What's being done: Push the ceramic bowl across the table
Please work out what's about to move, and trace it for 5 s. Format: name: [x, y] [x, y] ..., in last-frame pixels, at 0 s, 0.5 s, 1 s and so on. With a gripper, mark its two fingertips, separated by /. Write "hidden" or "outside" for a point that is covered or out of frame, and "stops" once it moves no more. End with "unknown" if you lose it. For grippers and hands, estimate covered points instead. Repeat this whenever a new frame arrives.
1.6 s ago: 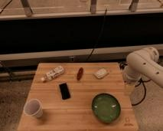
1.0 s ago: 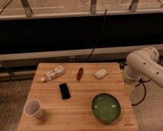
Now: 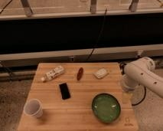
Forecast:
robot's right gripper: [124, 102]/[119, 83] [123, 104]/[118, 85] [122, 105]/[118, 86] [121, 103]/[119, 90] [120, 99]/[120, 96] [120, 99]/[120, 98] [120, 100]/[119, 99] [119, 101]/[118, 100] [117, 102]/[117, 100] [116, 102]/[116, 101] [114, 102]/[114, 101]

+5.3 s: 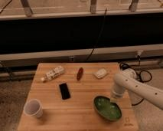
green ceramic bowl: [108, 109] [111, 109] [110, 103] [105, 96] [101, 93] [99, 91] [99, 93] [97, 93] [94, 93] [91, 93] [90, 93]
robot's right gripper: [112, 102]/[112, 101] [108, 101]/[108, 100] [104, 99]/[104, 98] [97, 98]/[97, 97] [94, 98]/[94, 97] [92, 98]/[92, 97] [91, 97]/[90, 96] [89, 97]/[88, 96] [87, 96]/[86, 95] [86, 96]/[85, 95] [83, 96]/[82, 95]

